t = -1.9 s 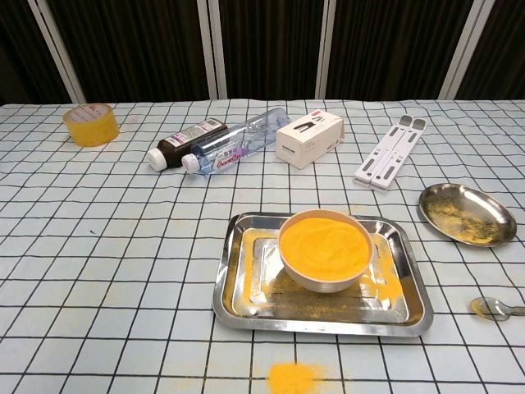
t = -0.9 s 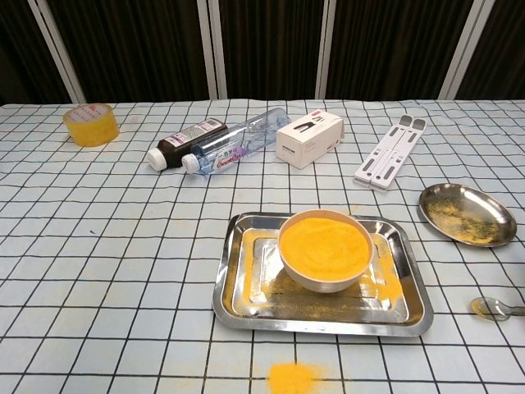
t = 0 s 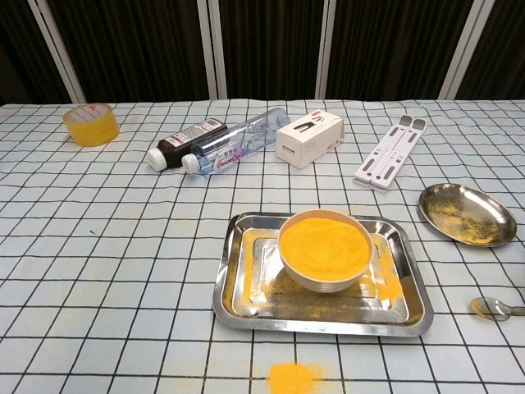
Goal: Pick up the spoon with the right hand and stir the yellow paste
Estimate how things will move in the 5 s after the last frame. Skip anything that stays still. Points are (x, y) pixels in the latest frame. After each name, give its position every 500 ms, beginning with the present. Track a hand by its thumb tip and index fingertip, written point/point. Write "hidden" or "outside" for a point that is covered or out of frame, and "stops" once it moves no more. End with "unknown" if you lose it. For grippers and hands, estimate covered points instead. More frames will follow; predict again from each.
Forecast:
clear plastic spoon: (510, 310) (510, 310) (510, 310) (510, 310) (512, 312) (515, 306) (495, 269) (425, 233) (368, 234) (354, 238) (352, 237)
right robot hand: outside outside outside outside outside outside outside (472, 229)/(466, 218) (415, 227)/(409, 216) (401, 231)/(387, 208) (407, 245)/(383, 210)

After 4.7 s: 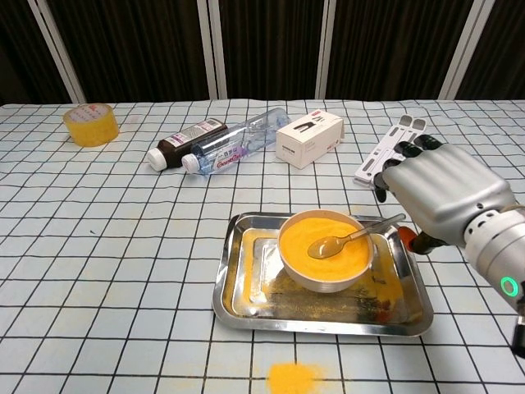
clear plastic spoon: (352, 237) (352, 238) (356, 243) stops
right robot hand: (401, 231)/(381, 199) (411, 255)/(384, 217) (421, 274)/(392, 232) (428, 274)/(399, 234) (417, 259)/(390, 223) (400, 248)/(381, 222) (391, 256)/(375, 233) (391, 257)/(379, 238) (392, 254)/(383, 240) (392, 255)/(386, 244) (391, 247)/(386, 242)

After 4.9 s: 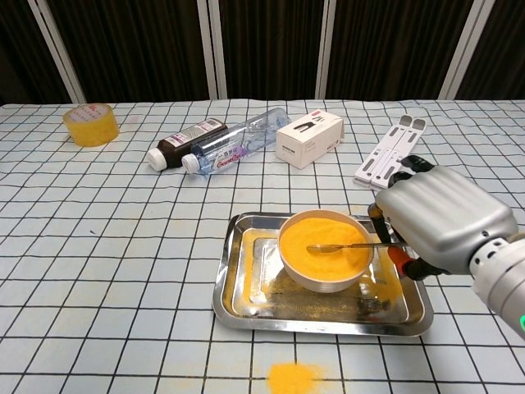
clear plastic spoon: (358, 245) (356, 245) (355, 244) (354, 239) (351, 228) (352, 217) (375, 217) (373, 225) (358, 218) (367, 223) (363, 226)
right robot hand: (391, 250)/(386, 242) (388, 238)/(384, 240) (388, 229)/(383, 234) (389, 223)/(383, 228) (386, 210)/(380, 212) (382, 195)/(375, 192) (398, 197)/(391, 194) (392, 205)/(385, 202) (378, 197)/(371, 194) (389, 202)/(381, 198) (384, 204)/(376, 201)

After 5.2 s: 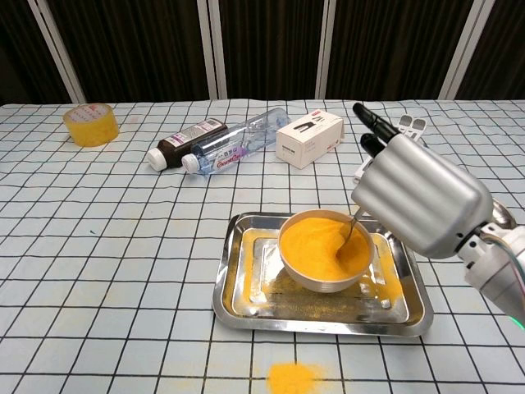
clear plastic spoon: (354, 222) (349, 213) (344, 223) (356, 225) (352, 222) (360, 232) (371, 223) (382, 222) (370, 226) (365, 221) (375, 222)
right robot hand: (374, 199)/(367, 197) (369, 192)/(362, 189) (362, 207)/(354, 204) (375, 207)/(368, 204) (372, 201)/(365, 199) (380, 218)/(372, 214) (391, 200)/(384, 198) (404, 201)/(396, 199) (391, 207)/(383, 204) (388, 198)/(381, 196) (398, 200)/(390, 197)

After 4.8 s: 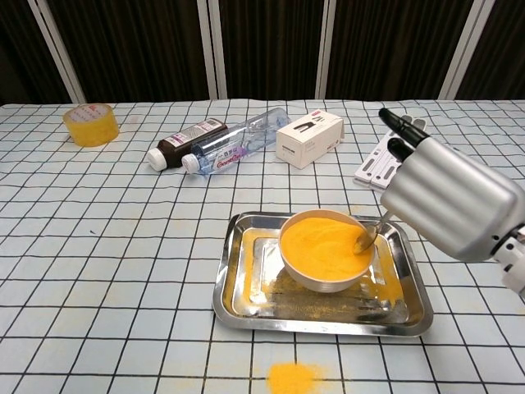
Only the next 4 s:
clear plastic spoon: (381, 222) (364, 222) (367, 224) (364, 203) (431, 197) (500, 199) (504, 210) (494, 210) (496, 209)
right robot hand: (404, 202)/(397, 199) (388, 198)/(381, 195) (386, 201)/(378, 198) (386, 180)/(379, 177) outside outside outside outside outside

